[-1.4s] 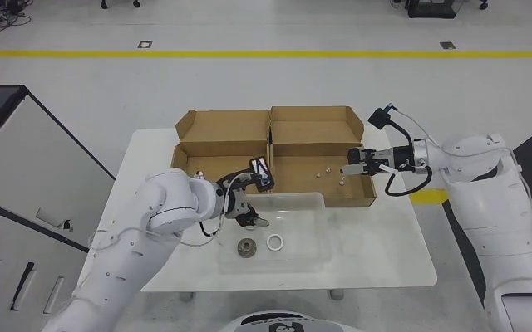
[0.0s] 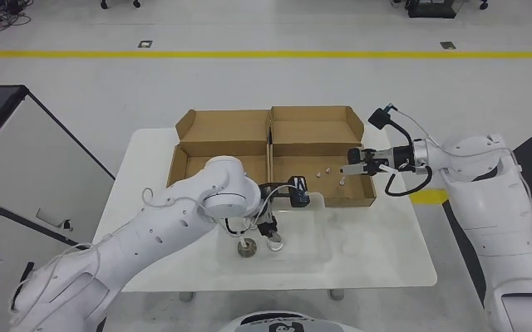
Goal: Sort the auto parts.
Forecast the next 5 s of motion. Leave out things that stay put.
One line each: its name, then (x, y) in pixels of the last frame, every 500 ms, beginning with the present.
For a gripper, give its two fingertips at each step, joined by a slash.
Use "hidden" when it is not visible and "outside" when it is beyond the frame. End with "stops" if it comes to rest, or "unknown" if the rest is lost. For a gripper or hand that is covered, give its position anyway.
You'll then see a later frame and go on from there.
silver metal ring: (275, 242) (275, 242) (275, 242) (275, 242) (275, 242) (275, 242) (275, 242) (275, 242) (275, 242) (281, 234) (286, 225)
robot's left gripper: (271, 193)/(278, 243) (268, 201)/(272, 251) (270, 213)/(271, 247) (275, 226)/(274, 251) (275, 227)/(275, 250) (274, 227)/(274, 247) (273, 231)/(273, 244) (274, 230)/(274, 244) (274, 231)/(274, 245) (279, 233)/(279, 233) (287, 225)/(287, 226)

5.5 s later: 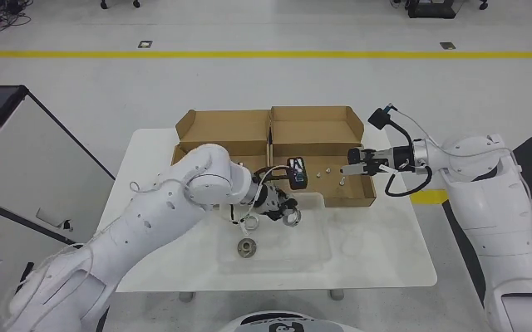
silver metal ring: (292, 217) (278, 203) (263, 189) (244, 176) (175, 145) (196, 154) (186, 157) (193, 159) (208, 160) (192, 143) (226, 138)
robot's left gripper: (292, 210)/(292, 210) (276, 199)/(276, 199) (269, 172)/(269, 173) (264, 169)/(264, 169) (182, 119)/(181, 119) (234, 148)/(234, 149) (192, 132)/(191, 133) (233, 149)/(233, 149) (211, 138)/(210, 139) (196, 130)/(196, 131) (241, 130)/(241, 130)

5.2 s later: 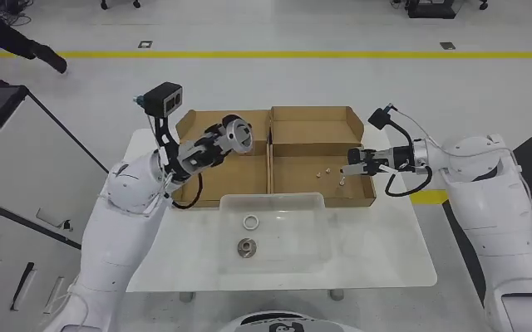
silver metal ring: (240, 136) (245, 143) (251, 151) (250, 158) (247, 166) (245, 172) (245, 173) (245, 175) (245, 175) (245, 175) hidden
robot's left gripper: (249, 127)/(249, 127) (254, 127)/(255, 127) (249, 151)/(250, 152) (248, 153)/(248, 153) (242, 161)/(243, 161) (243, 168)/(243, 168) (239, 160)/(247, 176) (231, 132)/(249, 165) (243, 133)/(254, 173) (250, 148)/(259, 191) (258, 156)/(262, 203)

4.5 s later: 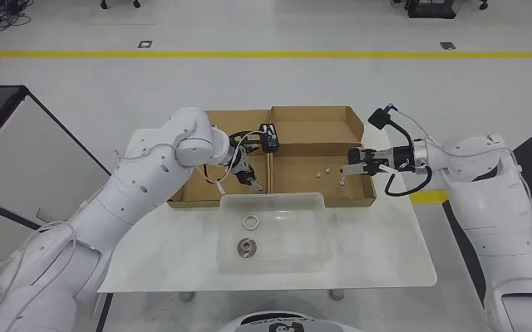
robot's left gripper: (250, 148)/(259, 191) (258, 156)/(262, 203) (255, 177)/(253, 227) (259, 201)/(255, 238) (256, 216)/(254, 239) (249, 209)/(247, 230) (247, 206)/(245, 226) (249, 206)/(247, 224) (249, 209)/(247, 225) (249, 211)/(248, 224) (253, 210)/(251, 231)

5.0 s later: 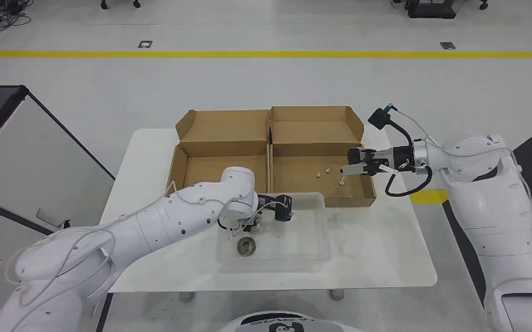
silver metal ring: (252, 224) (252, 226) (252, 229) (253, 231) (252, 231) (252, 231) (254, 227) (259, 217) (262, 204) (269, 192) (275, 179)
robot's left gripper: (253, 210)/(251, 231) (255, 214)/(253, 236) (253, 217)/(252, 238) (253, 211)/(252, 231) (251, 216)/(250, 233) (252, 216)/(251, 233) (252, 223)/(252, 224) (266, 210)/(266, 210) (270, 200)/(270, 200) (275, 188)/(275, 189) (283, 168)/(283, 169)

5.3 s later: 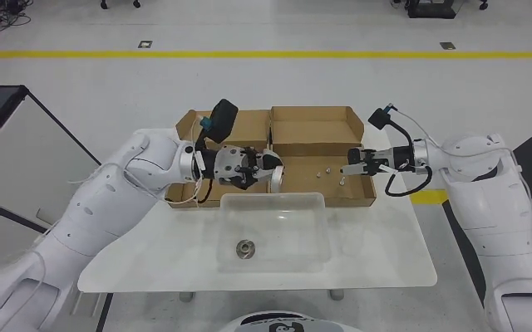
silver metal ring: (277, 179) (249, 155) (221, 131) (224, 135) (227, 139) (186, 124) (167, 119) (162, 119) (167, 115) (212, 91) (230, 103)
robot's left gripper: (284, 169)/(284, 169) (269, 134)/(269, 135) (237, 114)/(236, 115) (164, 75)/(163, 75) (241, 122)/(241, 123) (169, 87)/(168, 88) (243, 130)/(243, 130) (186, 99)/(185, 100) (180, 99)/(179, 100) (230, 85)/(230, 86) (233, 101)/(233, 101)

